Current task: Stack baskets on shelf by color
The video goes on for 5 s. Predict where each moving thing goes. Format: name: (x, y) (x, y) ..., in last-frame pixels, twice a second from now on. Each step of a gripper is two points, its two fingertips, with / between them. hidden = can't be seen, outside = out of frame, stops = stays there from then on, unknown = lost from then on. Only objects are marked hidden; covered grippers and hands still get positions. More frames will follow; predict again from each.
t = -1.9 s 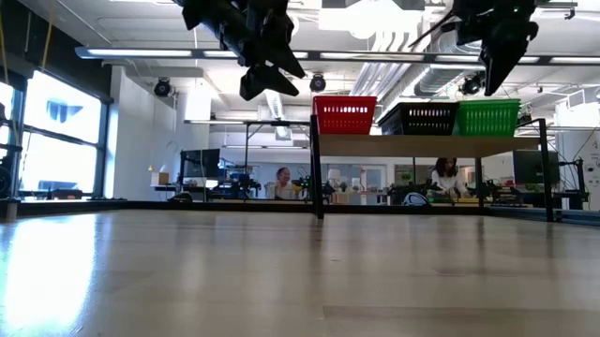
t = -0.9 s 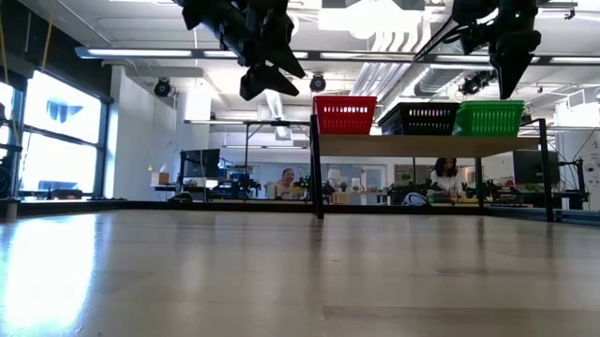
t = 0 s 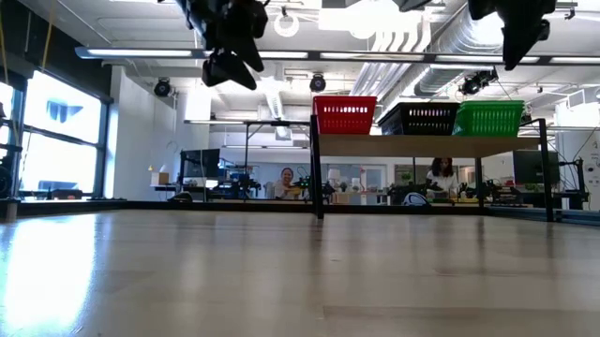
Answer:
red plastic basket: hidden hidden hidden hidden hidden hidden hidden hidden hidden (561, 75) (467, 45)
robot's left gripper: (257, 89)/(263, 74) (243, 78)/(242, 61) (221, 58)/(212, 34) (190, 34)/(169, 1) (184, 29)/outside (195, 36)/(177, 5) (199, 41)/(186, 12) (201, 41)/(188, 11) outside outside outside
robot's right gripper: (506, 64)/(509, 69) (524, 46)/(529, 54) (564, 25)/(570, 35) outside outside outside outside outside outside outside (512, 76)/(512, 76)

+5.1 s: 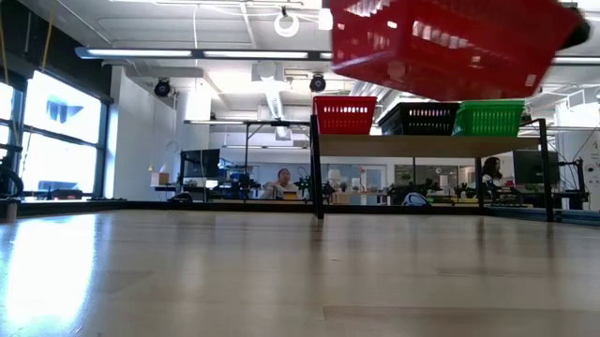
red plastic basket: (448, 39) (366, 33) (339, 37) (317, 40) (302, 42) (288, 43) (287, 47) (307, 55) (306, 43) (324, 37) (337, 59)
robot's left gripper: outside outside (262, 6)/outside (251, 42)/(232, 43) (230, 41)/(229, 41) (220, 37)/(220, 37) (238, 49)/(238, 49) (286, 55)/(286, 55) (302, 36)/(302, 36) (321, 30)/(321, 30) (332, 51)/(332, 51)
robot's right gripper: (487, 72)/(487, 72) (410, 59)/(410, 59) (378, 64)/(378, 64) (364, 52)/(364, 52) (354, 49)/(354, 49) (342, 51)/(358, 67) (345, 28)/(358, 44) outside/(373, 12) (372, 9)/(381, 20) (385, 32)/(395, 35) (387, 38)/(397, 42)

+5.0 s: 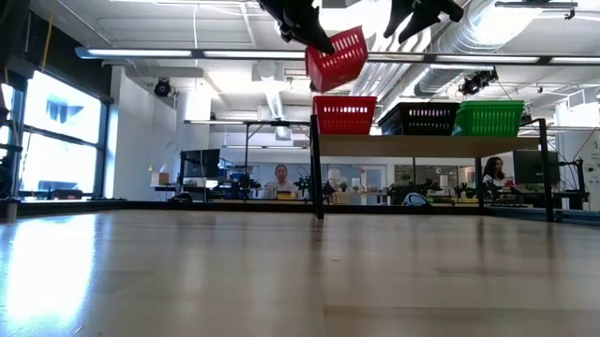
red plastic basket: (337, 59) (341, 75) (340, 82) (341, 93) (342, 103) (344, 111) stops
robot's left gripper: (332, 51)/(332, 51) (338, 75)/(338, 75) (335, 87)/(335, 87) (334, 88)/(334, 88) (334, 87)/(336, 87) (316, 64)/(320, 64) (264, 30)/(265, 24) (209, 22)/(206, 11) (108, 17)/outside outside outside
robot's right gripper: (387, 38)/(397, 42) (389, 40)/(399, 43) (390, 41)/(401, 44) (392, 43)/(402, 46) (393, 44)/(403, 47) (392, 44)/(402, 48) (388, 42)/(398, 48) (385, 35)/(395, 43) (384, 17)/(394, 28) (397, 12)/(409, 25) (391, 38)/(404, 49)

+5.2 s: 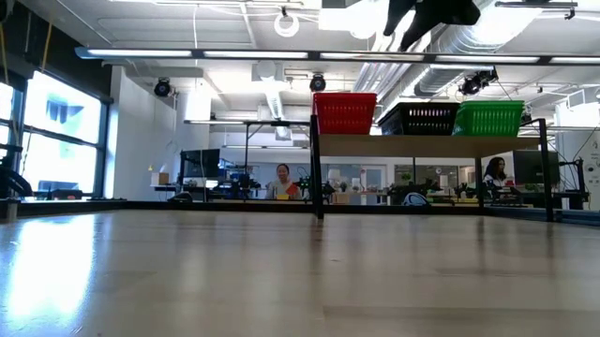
black plastic basket: hidden hidden hidden hidden (87, 126) (196, 126) (279, 105) (314, 61) (314, 59) (320, 63) (334, 70)
robot's left gripper: outside outside outside outside (107, 116)/(107, 115) (205, 132)/(206, 132) (243, 118)/(243, 118) (274, 80)/(274, 80) (274, 76)/(274, 76) (271, 80)/(273, 78) (266, 89)/(277, 79)
robot's right gripper: (388, 40)/(401, 50) (384, 25)/(396, 39) (388, 18)/(399, 33) (391, 8)/(402, 25) outside/(387, 6) outside outside outside/(350, 4) (377, 64)/(357, 68) (365, 68)/(364, 68) (371, 71)/(371, 71)

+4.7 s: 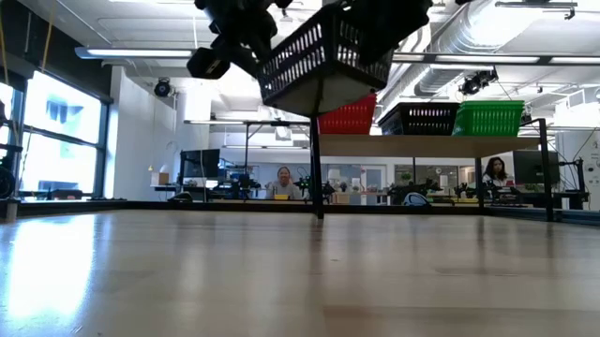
black plastic basket: (324, 64) (341, 75) (377, 83) (430, 78) (449, 65) (438, 52) (426, 38) (420, 47) (417, 71) (414, 92) (415, 101)
robot's left gripper: (269, 85)/(274, 80) (265, 93)/(278, 82) (263, 99)/(271, 95) (259, 101)/(263, 100) (255, 101)/(259, 102) (254, 104)/(258, 104) (253, 105)/(258, 105) (249, 107)/(255, 108) stops
robot's right gripper: (365, 68)/(365, 68) (373, 69)/(373, 69) (384, 70)/(384, 70) (441, 42)/(441, 42) (466, 31)/(466, 31) (439, 17)/(439, 17) (432, 33)/(432, 33) (428, 64)/(428, 64) (425, 78)/(425, 78) (428, 93)/(428, 93) (426, 104)/(426, 104)

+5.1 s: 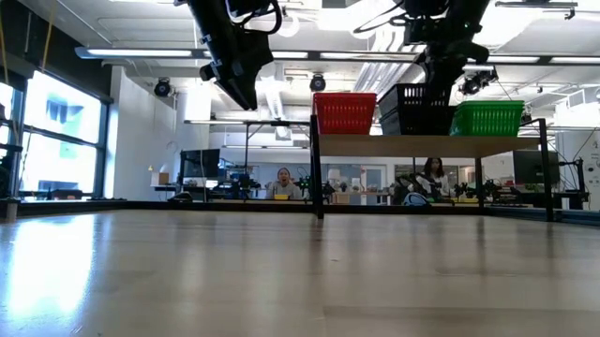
black plastic basket: (415, 103) (416, 103) (416, 104) (416, 104) (416, 106) (415, 109) (415, 112) (415, 116) stops
robot's left gripper: (248, 108)/(254, 108) (248, 108)/(254, 108) (248, 108)/(254, 108) (248, 108)/(254, 108) (248, 108)/(254, 108) (248, 108)/(254, 108) (248, 108)/(253, 109) (248, 108)/(253, 109) (249, 109)/(255, 109) (241, 100)/(247, 98) (210, 91)/(214, 86)
robot's right gripper: (425, 105)/(425, 105) (421, 103)/(421, 103) (424, 104)/(421, 103) (427, 92)/(424, 91) (426, 81)/(425, 80) (424, 88)/(422, 88) (421, 88)/(419, 89) (418, 92)/(417, 92) (416, 87)/(416, 87) (404, 70)/(406, 72) (376, 44)/(381, 50)

